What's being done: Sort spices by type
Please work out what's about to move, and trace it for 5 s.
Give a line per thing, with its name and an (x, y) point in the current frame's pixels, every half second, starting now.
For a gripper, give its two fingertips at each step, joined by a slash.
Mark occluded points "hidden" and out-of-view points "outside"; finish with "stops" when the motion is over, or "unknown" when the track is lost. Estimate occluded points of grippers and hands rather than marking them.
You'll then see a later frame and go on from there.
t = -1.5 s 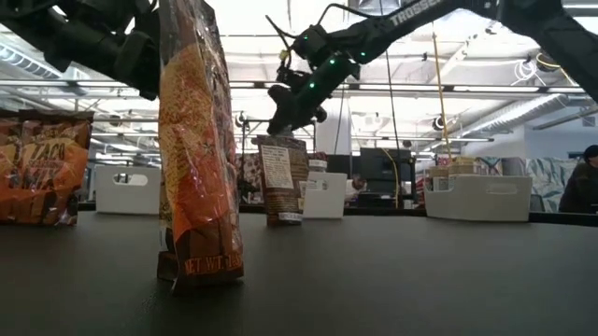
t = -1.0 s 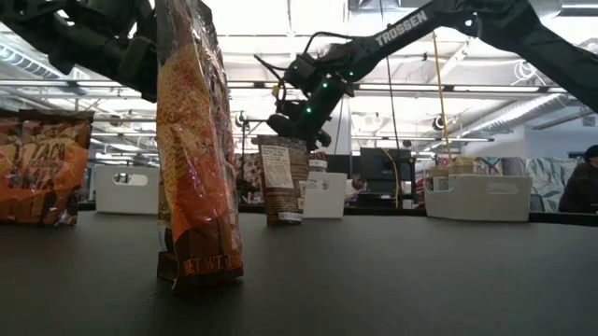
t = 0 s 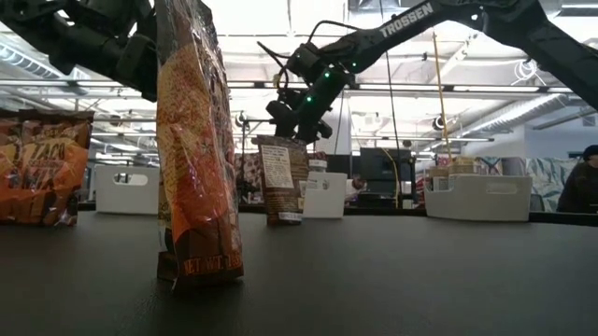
left gripper: (206, 106)/(198, 106) (206, 106)/(198, 106) (206, 106)/(198, 106) (206, 106)/(198, 106) (206, 106)/(198, 106) (202, 104)/(195, 104) (196, 100)/(189, 100) (188, 97)/(180, 97) (182, 101)/(175, 101) stops
right gripper: (276, 149)/(287, 153) (273, 152)/(285, 155) (271, 155)/(282, 158) (274, 159)/(285, 162) (288, 136)/(295, 136) outside outside outside outside outside outside

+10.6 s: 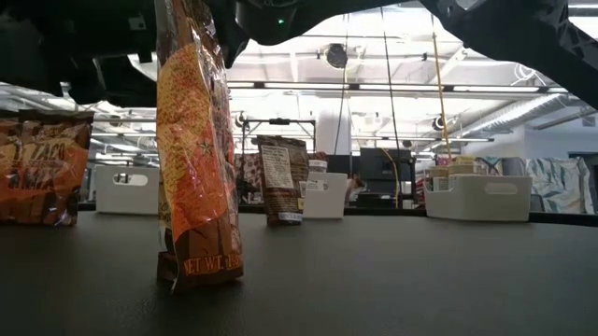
white-labelled spice jar: hidden hidden hidden hidden hidden (262, 48) (278, 125) (298, 154) (318, 183) stops
left gripper: (178, 104)/(170, 104) (178, 104)/(170, 104) (178, 104)/(170, 104) (178, 104)/(170, 104) (178, 102)/(170, 102) (179, 97)/(172, 97) (183, 92)/(176, 92) (189, 88)/(181, 88) (194, 84)/(187, 84) stops
right gripper: outside outside outside outside outside outside (264, 107)/(271, 112) (280, 135)/(288, 139) (297, 163)/(306, 166) (288, 150)/(299, 156) (297, 135)/(307, 143)

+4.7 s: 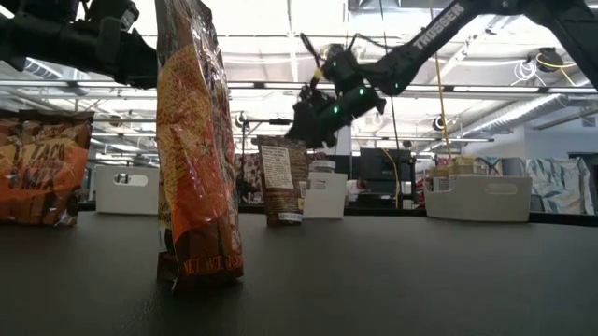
left gripper: (194, 84)/(187, 84) (194, 84)/(187, 84) (194, 84)/(187, 84) (194, 84)/(187, 84) (194, 84)/(187, 84) (194, 84)/(187, 84) (195, 82)/(187, 82) (196, 76)/(189, 76) (200, 69)/(192, 69) (207, 61)/(200, 61) (217, 58)/(209, 58)
right gripper: (282, 142)/(295, 149) (306, 131)/(315, 138) (315, 160)/(325, 164) (321, 181)/(331, 183) (316, 170)/(324, 172) (310, 159)/(317, 161) (306, 152)/(313, 155) outside outside outside outside

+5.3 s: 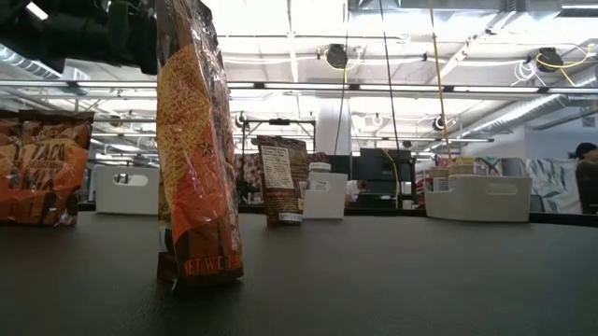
white-labelled spice jar: hidden hidden hidden hidden hidden hidden hidden (396, 95) (327, 122) (322, 164) (322, 184)
right gripper: outside outside outside outside outside outside outside (395, 85)/(415, 87) (334, 115)/(344, 121) (327, 155)/(335, 159) (331, 174)/(340, 178)

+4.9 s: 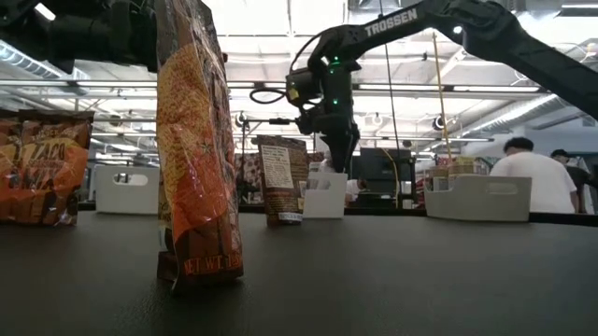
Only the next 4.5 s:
left gripper: (227, 58)/(220, 58) (229, 54)/(221, 54) (229, 54)/(221, 54) (228, 59)/(221, 59) (206, 92)/(199, 92) (184, 82)/(173, 83) (220, 110)/(210, 111) (262, 144)/(254, 143) (271, 148)/(264, 147) (279, 153)/(274, 150)
right gripper: (332, 174)/(340, 177) (329, 175)/(342, 181) (337, 157)/(348, 160) (298, 122)/(303, 125) (286, 121)/(291, 123) (318, 75)/(322, 77) (347, 68)/(351, 72) (368, 73)/(371, 78) stops

